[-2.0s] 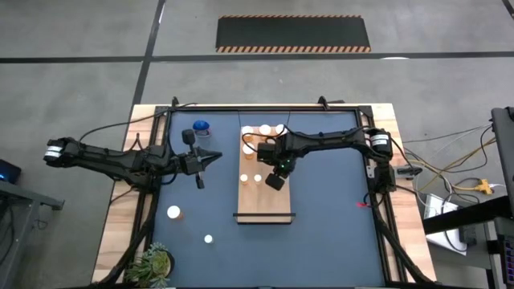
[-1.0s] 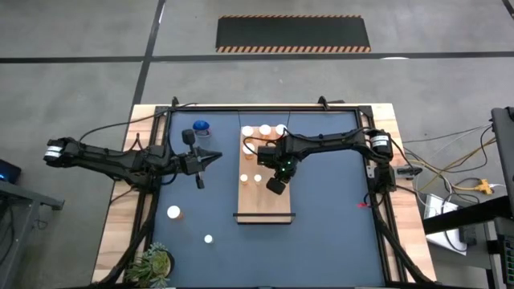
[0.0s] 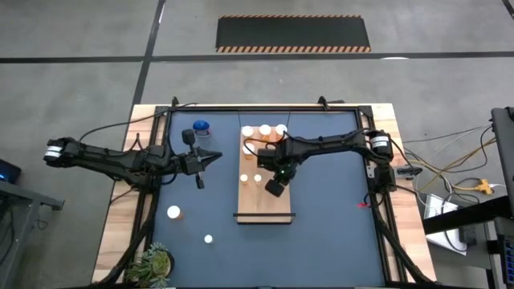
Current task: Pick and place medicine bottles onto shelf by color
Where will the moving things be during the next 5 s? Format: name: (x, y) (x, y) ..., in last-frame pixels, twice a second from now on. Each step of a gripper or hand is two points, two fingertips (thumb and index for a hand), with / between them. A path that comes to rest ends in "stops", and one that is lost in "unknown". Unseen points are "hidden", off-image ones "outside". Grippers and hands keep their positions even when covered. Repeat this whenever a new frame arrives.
small white-capped pink bottle: hidden hidden hidden (266, 183) (266, 190) (266, 190) (266, 190) (266, 190) (267, 179) (261, 158) (265, 156)
robot's left gripper: (222, 154)/(222, 154) (222, 154)/(222, 154) (222, 154)/(222, 154) (222, 154)/(222, 154) (222, 154)/(222, 154) (222, 154)/(222, 154) (222, 154)/(222, 154) (222, 154)/(222, 154) (222, 152)/(222, 152) (232, 157)/(232, 158) (248, 154)/(250, 164)
robot's right gripper: (282, 182)/(282, 182) (283, 184)/(284, 183) (284, 187)/(284, 186) (276, 186)/(276, 185) (271, 185)/(271, 183) (269, 191)/(268, 182) (271, 194)/(269, 184) (270, 191)/(270, 187) (273, 184)/(272, 181) (267, 157)/(268, 152) (267, 158)/(268, 153)

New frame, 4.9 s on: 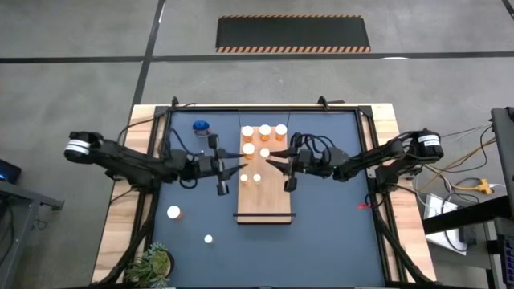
small white-capped pink bottle: (265, 156) (265, 156) (264, 156) (265, 158) (265, 160) (264, 160) (264, 160) (265, 162) (271, 168) (274, 172) (271, 174)
robot's left gripper: (245, 156)/(246, 163) (264, 151)/(267, 165) (265, 154)/(267, 161) (265, 156)/(266, 160) (263, 159)/(264, 163) (264, 158)/(265, 162) (263, 158)/(264, 162) (262, 155)/(265, 166) (252, 155)/(254, 168) (245, 152)/(247, 165) (245, 152)/(247, 166)
robot's right gripper: (267, 158)/(268, 153) (267, 158)/(268, 154) (267, 159)/(268, 154) (267, 162)/(268, 153) (270, 162)/(272, 149) (260, 164)/(262, 151) (261, 159)/(262, 154) (261, 161)/(262, 156) (268, 169)/(269, 165) (276, 170)/(276, 166) (267, 175)/(268, 171)

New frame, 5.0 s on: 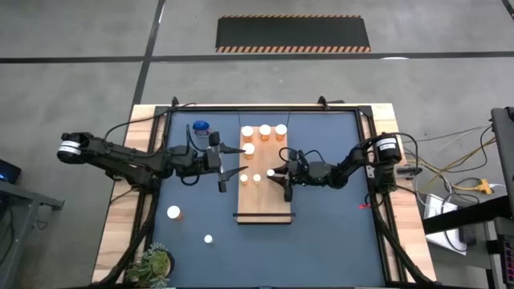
robot's left gripper: (245, 152)/(247, 166) (245, 152)/(247, 166) (245, 152)/(247, 166) (245, 152)/(247, 166) (245, 152)/(247, 166) (245, 152)/(247, 166) (245, 152)/(247, 166) (245, 161)/(247, 175) (228, 152)/(230, 164) (202, 122)/(204, 133) (201, 119)/(203, 128)
robot's right gripper: (267, 175)/(268, 171) (268, 179)/(269, 171) (269, 181)/(270, 173) (270, 183)/(270, 175) (268, 184)/(269, 178) (268, 185)/(269, 178) (269, 185)/(269, 176) (276, 180)/(276, 171) (281, 177)/(281, 167) stops

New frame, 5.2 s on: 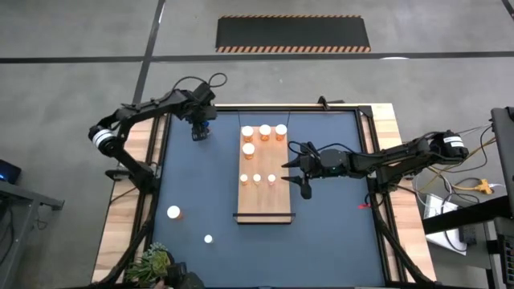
blue-capped bottle: (202, 129) (202, 129) hidden (219, 186) hidden hidden (236, 203) (239, 203) (244, 204) stops
robot's left gripper: (202, 119)/(203, 129) (201, 122)/(202, 130) (206, 131)/(203, 140) (222, 191)/(214, 196) (231, 201)/(222, 204) (235, 200)/(226, 202) (240, 201)/(231, 202) (243, 201)/(235, 201) (245, 200)/(237, 200) (252, 199)/(240, 200) (252, 196)/(240, 197)

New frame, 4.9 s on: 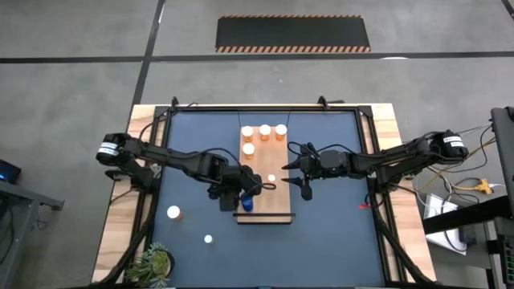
robot's left gripper: (252, 197)/(240, 198) (249, 187)/(237, 193) (241, 194)/(236, 201) (229, 187)/(229, 189) (222, 185)/(222, 185) (219, 183)/(219, 183) (219, 183)/(219, 183) (220, 190)/(220, 190) (226, 204)/(226, 204) (236, 202)/(236, 202) (238, 200)/(238, 200)
robot's right gripper: (281, 179)/(281, 169) (278, 175)/(278, 168) (271, 172)/(271, 171) (262, 185)/(262, 185) (258, 194)/(258, 194) (255, 197)/(255, 197) (252, 200)/(252, 200) stops

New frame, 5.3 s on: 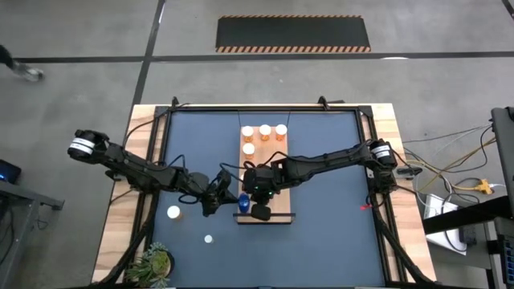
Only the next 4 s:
hand on the right: outside outside outside (23, 49)/(31, 53) (46, 78)/(55, 81) (69, 108)/(80, 110) (59, 182)/(70, 178) (60, 269)/(69, 267) outside
robot's left gripper: (238, 202)/(238, 202) (238, 202)/(238, 202) (236, 193)/(236, 193) (229, 187)/(229, 187) stops
robot's right gripper: (251, 199)/(251, 199) (252, 199)/(252, 199) (260, 188)/(260, 188) (273, 175)/(273, 175) (281, 176)/(281, 176) (275, 178)/(275, 178) stops

